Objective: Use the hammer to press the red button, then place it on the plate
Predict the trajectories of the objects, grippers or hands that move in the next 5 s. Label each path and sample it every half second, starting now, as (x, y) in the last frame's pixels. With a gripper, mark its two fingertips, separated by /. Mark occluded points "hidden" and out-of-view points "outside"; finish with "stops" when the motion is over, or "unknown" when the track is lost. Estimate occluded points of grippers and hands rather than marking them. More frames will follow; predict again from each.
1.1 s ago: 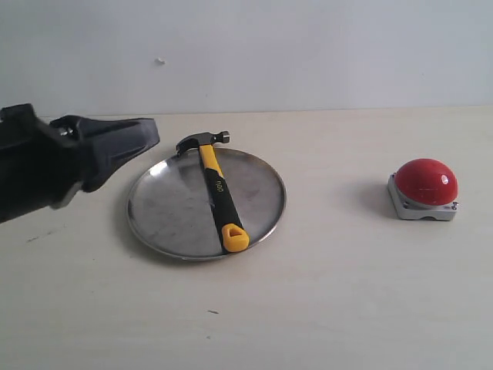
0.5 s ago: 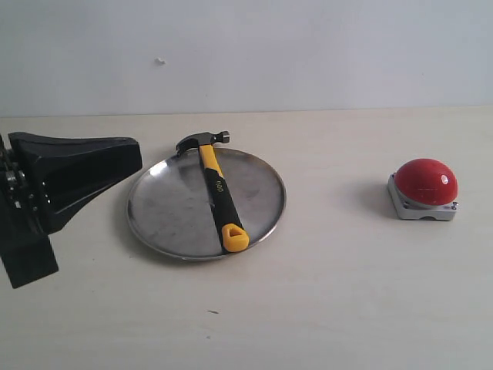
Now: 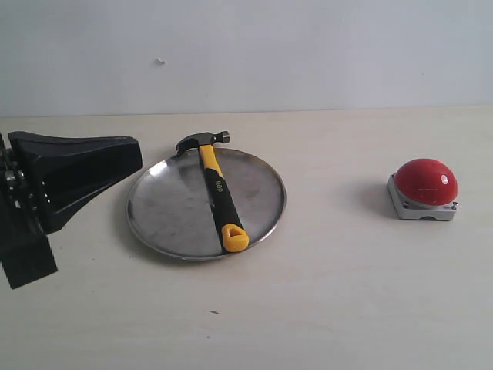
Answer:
robot's left gripper: (139, 149)/(139, 149) outside outside outside outside stops

